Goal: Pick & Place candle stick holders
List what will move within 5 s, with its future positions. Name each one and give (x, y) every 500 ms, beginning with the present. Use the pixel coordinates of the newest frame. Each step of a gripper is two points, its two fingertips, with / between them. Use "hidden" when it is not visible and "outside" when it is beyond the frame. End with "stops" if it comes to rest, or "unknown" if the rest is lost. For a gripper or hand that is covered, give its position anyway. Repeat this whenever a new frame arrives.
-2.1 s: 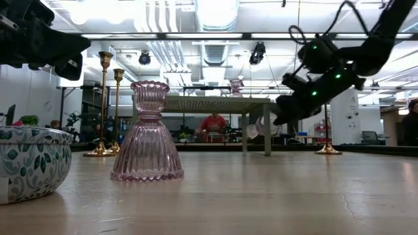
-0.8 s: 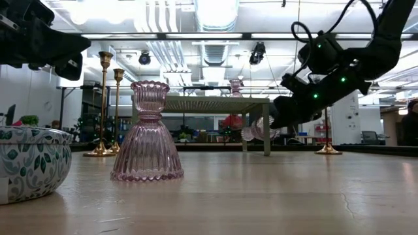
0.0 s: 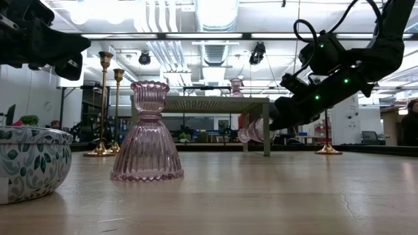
pink glass candlestick holder: (257, 131) (256, 133) (265, 136) (272, 130) (283, 129) (300, 128) (309, 116) (316, 102) (309, 95) (293, 93) (292, 104)
pink glass candlestick holder: (236, 92) (239, 91) (243, 90) (247, 89) stops
robot's right gripper: (269, 129)/(269, 129) (269, 130)/(269, 130) (277, 135)/(277, 135) (284, 121)/(284, 122) (297, 129)/(298, 129) (314, 123)/(314, 123) (324, 112)/(325, 112) (350, 106)/(350, 106) (323, 88)/(323, 88) (310, 94)/(310, 94) (309, 103)/(309, 104)

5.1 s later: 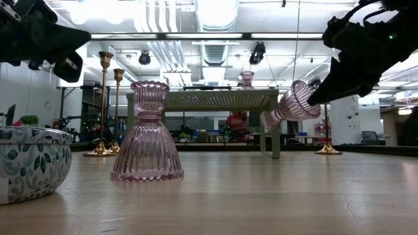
pink glass candlestick holder: (291, 106) (290, 102) (265, 26) (236, 1) hidden hidden hidden hidden hidden hidden hidden
robot's left gripper: (90, 44)/(90, 44) (90, 40)/(90, 40) (95, 21)/(93, 17) (137, 6)/outside outside outside outside outside outside outside outside
robot's right gripper: (309, 103)/(309, 103) (308, 99)/(308, 99) (287, 30)/(287, 31) outside outside outside outside outside outside outside outside

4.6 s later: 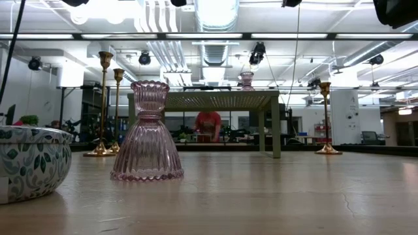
pink glass candlestick holder: hidden hidden hidden (211, 24) (211, 43) (221, 49) (235, 59) (244, 70) (246, 79) stops
robot's left gripper: outside outside outside (208, 21)/(213, 14) (206, 36)/(211, 32) (222, 41)/(228, 37) (232, 54)/(238, 51) (244, 64)/(249, 61) (245, 75)/(251, 72) stops

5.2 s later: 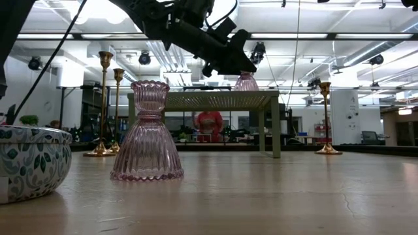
robot's left gripper: (247, 72)/(253, 69) (247, 72)/(254, 68) (241, 64)/(251, 58) (228, 41)/(234, 28) (179, 13)/outside (151, 8)/outside (149, 12)/outside (145, 7)/outside (143, 43)/(143, 29) (138, 43)/(141, 30) (133, 18)/outside

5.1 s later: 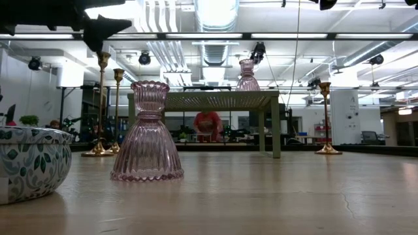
robot's left gripper: (131, 21)/(125, 1) (120, 37)/(110, 14) (133, 36)/(116, 7) (152, 34)/(138, 4) (156, 27)/outside (157, 27)/outside (156, 27)/outside (157, 26)/outside (157, 25)/outside (153, 25)/outside (158, 69)/(138, 43)
robot's right gripper: outside outside outside (262, 17)/(263, 19) (248, 56)/(250, 58) (241, 73)/(241, 73) (237, 79)/(237, 79) (242, 82)/(242, 82) (243, 84)/(243, 84) (234, 61)/(234, 61) (250, 15)/(250, 15)

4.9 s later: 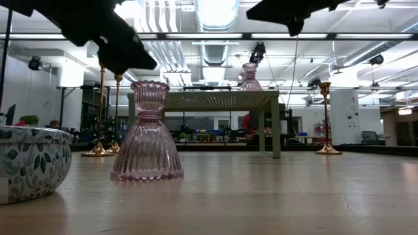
pink glass candlestick holder: (148, 133) (148, 133) (148, 133) (175, 109) (214, 70) (242, 48) (250, 58) (254, 72) stops
robot's left gripper: (153, 63)/(133, 36) (162, 100)/(144, 81) (166, 104)/(151, 89) (178, 93)/(173, 84) (227, 34)/(231, 21) (233, 31)/(239, 21) (244, 45)/(252, 36) (252, 61)/(260, 55) (251, 63)/(259, 57) (250, 63)/(259, 57) (250, 61)/(261, 53)
robot's right gripper: (246, 17)/(247, 17) (253, 13)/(253, 13) (253, 14)/(253, 14) (254, 16)/(254, 16) outside outside outside stops

